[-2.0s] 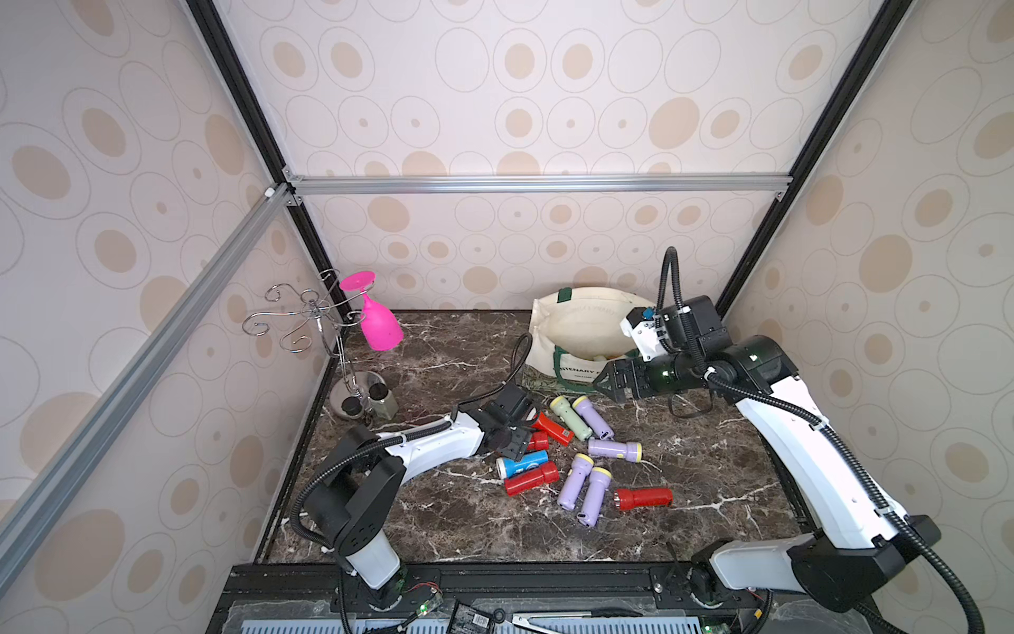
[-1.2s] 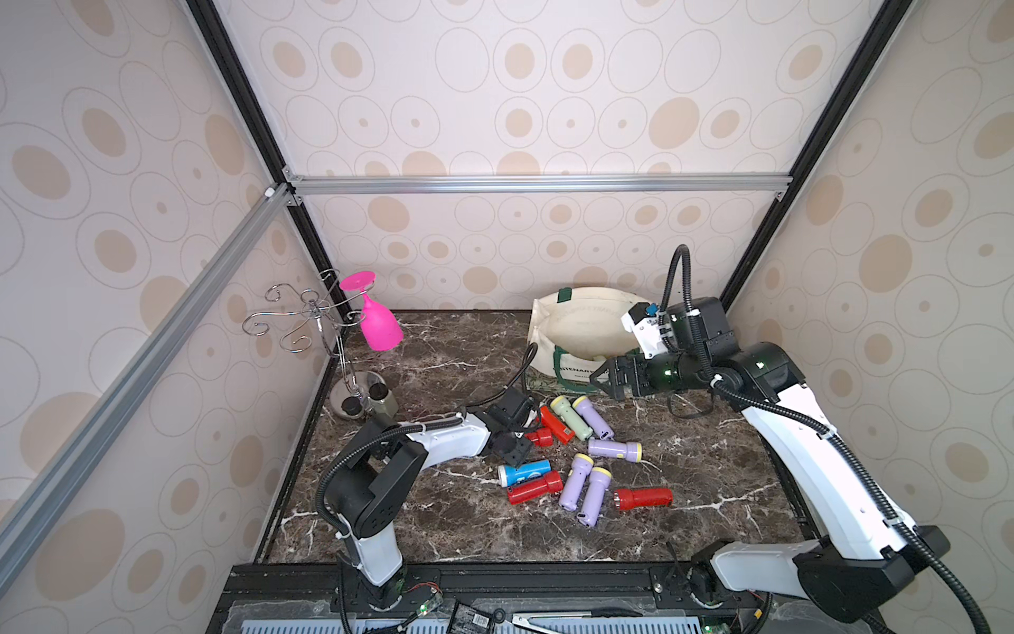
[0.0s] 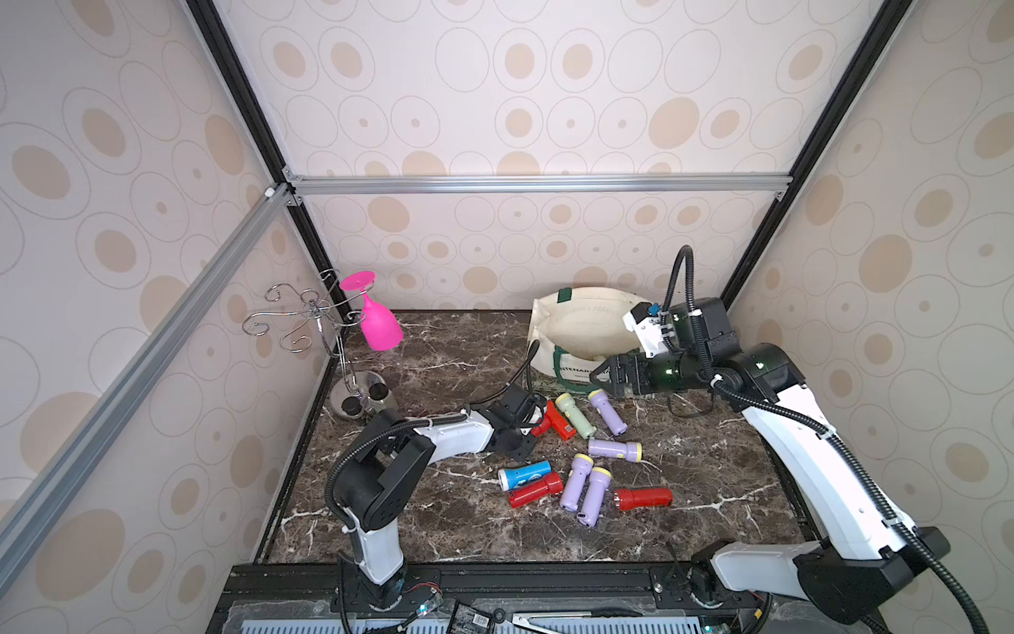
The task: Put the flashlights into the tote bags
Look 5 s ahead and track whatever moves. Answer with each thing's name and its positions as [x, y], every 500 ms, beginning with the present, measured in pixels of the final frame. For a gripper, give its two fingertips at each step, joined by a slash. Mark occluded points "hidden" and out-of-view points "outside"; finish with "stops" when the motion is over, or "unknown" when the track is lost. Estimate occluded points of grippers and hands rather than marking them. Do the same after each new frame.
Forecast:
red flashlight: [532, 434] [531, 412] [537, 392] [552, 388] [566, 384] [574, 381] [584, 375] [606, 349] [613, 323] [605, 330] [599, 340]
left gripper: [532, 449]/[523, 434] [533, 431]/[524, 421] [540, 414]/[531, 406] [555, 410]/[545, 401] [569, 406]/[560, 397] [578, 407]/[566, 392] [579, 410]/[565, 391] [572, 412]/[561, 393] [567, 415]/[556, 396] [564, 422]/[552, 403] [554, 436]/[544, 416]
right gripper: [589, 377]/[600, 365] [587, 376]/[599, 364] [583, 373]/[594, 361] [574, 369]/[584, 356] [565, 365]/[574, 352] [563, 362]/[573, 351] [574, 354]/[583, 346] [594, 326]/[604, 319] [601, 302]/[612, 295] [594, 314]/[605, 307] [587, 328]/[600, 322]

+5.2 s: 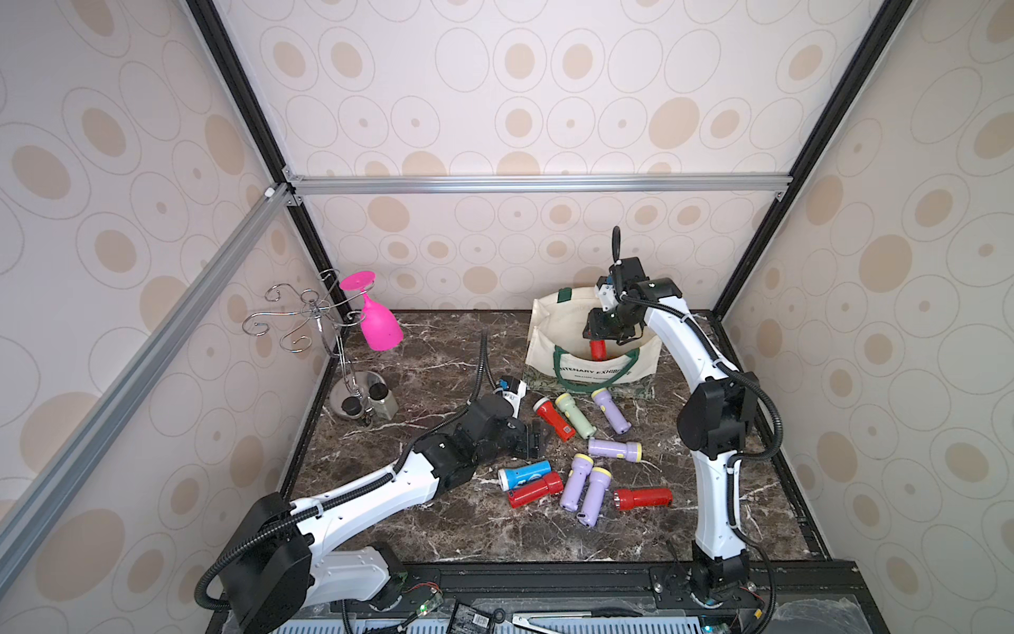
blue flashlight: [524, 474] [524, 474] [524, 474] [524, 474] [524, 475] [524, 475] [525, 471] [530, 440] [551, 389] [572, 363] [578, 355]
left gripper: [548, 444]/[539, 423] [542, 452]/[534, 431] [539, 469]/[529, 449] [538, 473]/[528, 453] [538, 477]/[527, 457] [537, 480]/[526, 461] [534, 474]/[523, 463] [540, 441]/[528, 432] [562, 387]/[551, 378] [583, 360]/[572, 350] [589, 351]/[580, 340]
right gripper: [586, 333]/[599, 327] [580, 331]/[593, 319] [577, 303]/[586, 290] [584, 329]/[594, 315] [591, 355]/[601, 341] [599, 380]/[608, 366] [596, 382]/[606, 367] [584, 386]/[595, 372] [570, 389]/[582, 375] stops

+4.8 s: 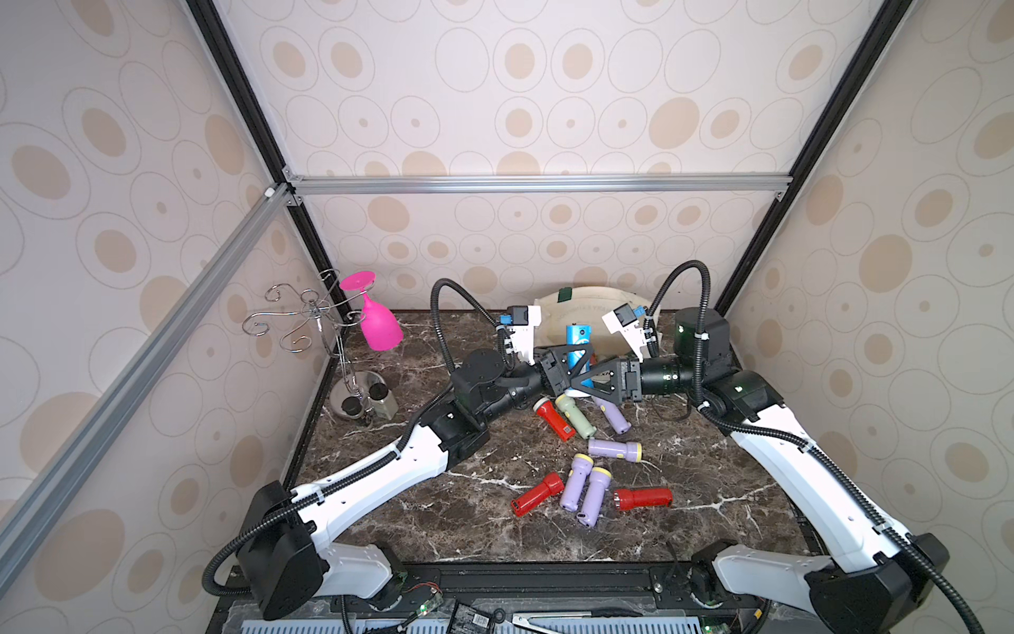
blue flashlight: [578, 358] [578, 350] [581, 350] [588, 347] [593, 333] [584, 320] [574, 324] hidden hidden hidden hidden
left gripper: [589, 355]/[580, 344] [589, 346]/[580, 334] [591, 346]/[581, 334] [578, 358]/[572, 342] [570, 381]/[564, 365] [565, 399]/[558, 383] [559, 414]/[551, 397] [552, 433]/[543, 415] [548, 455]/[538, 437] [547, 485]/[534, 466] [539, 515]/[524, 493]
right gripper: [572, 385]/[583, 371] [570, 384]/[583, 369] [572, 380]/[581, 369] [576, 374]/[588, 365] [582, 356]/[595, 349] [575, 339]/[588, 333] [568, 339]/[580, 333] [562, 340]/[574, 329] [561, 328]/[573, 314] [571, 313]/[581, 300] [577, 353]/[589, 339]

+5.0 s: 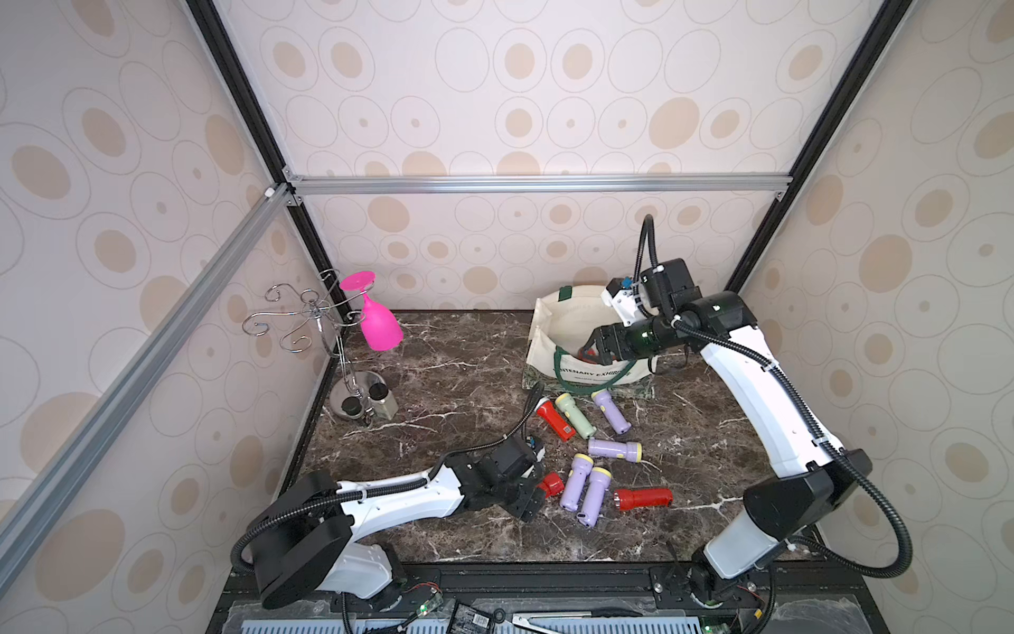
red flashlight: [539, 495] [538, 493] [536, 490] [538, 477] [551, 452] [566, 428] [581, 404] [583, 404] [589, 398] [598, 362] [596, 341]
left gripper: [539, 515]/[524, 493] [534, 515]/[520, 493] [531, 513]/[519, 495] [536, 501]/[524, 490] [551, 478]/[538, 469] [568, 454]/[557, 445] [586, 430]/[575, 422] [588, 431]/[575, 422] [595, 439]/[577, 419] [587, 440]/[570, 422] [577, 445]/[562, 426]
right gripper: [577, 353]/[589, 339] [584, 370]/[595, 356] [588, 380]/[599, 366] [588, 380]/[600, 366] [586, 380]/[597, 366] [577, 378]/[588, 364] [569, 376]/[580, 363] [572, 377]/[583, 367] [578, 373]/[589, 365] [587, 337]/[599, 330] [585, 317]/[598, 311]

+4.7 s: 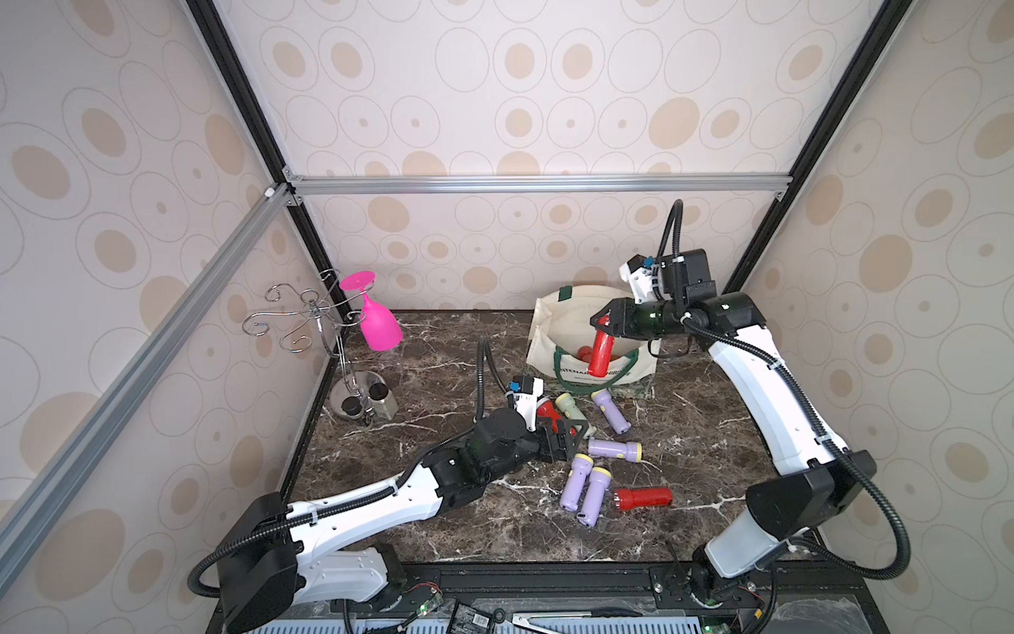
red flashlight: [602, 347] [592, 337] [584, 341] [582, 346] stops
left gripper: [583, 441]/[567, 423] [572, 447]/[559, 428] [567, 451]/[554, 431] [553, 456]/[544, 434] [556, 451]/[547, 428] [565, 441]/[549, 419] [566, 435]/[551, 413] [563, 434]/[560, 411] [553, 430]/[561, 415] stops
right gripper: [591, 322]/[604, 315] [582, 314]/[594, 307] [575, 325]/[587, 319] [571, 333]/[585, 327] [570, 326]/[582, 313] [586, 302]/[595, 289] [597, 319]/[606, 306] [601, 330]/[611, 317] stops

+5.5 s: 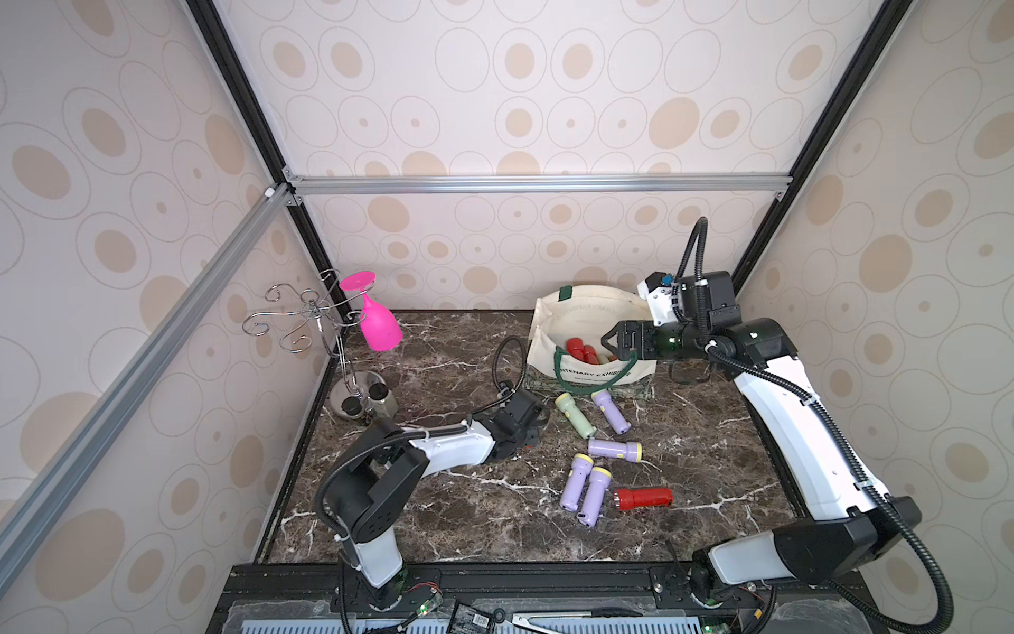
red flashlight with white rim: hidden [540, 380] [554, 370] [556, 370] [558, 370] [565, 365] [580, 346] [596, 328] [599, 322] [597, 334] [597, 339]
left gripper: [537, 428]/[542, 414] [548, 399]/[537, 391] [562, 388]/[550, 380] [565, 386]/[553, 378] [567, 386]/[555, 376] [569, 386]/[557, 376] [569, 390]/[558, 377] [569, 394]/[559, 377] [567, 396]/[558, 379] [566, 398]/[556, 380] [560, 411]/[552, 392]
right gripper: [600, 341]/[608, 328] [583, 350]/[594, 338] [567, 347]/[578, 335] [559, 348]/[570, 337] [553, 349]/[564, 340] [554, 344]/[565, 337] [570, 326]/[582, 319] [587, 309]/[599, 302] [588, 305]/[600, 298] [586, 318]/[599, 311] [586, 325]/[599, 318]

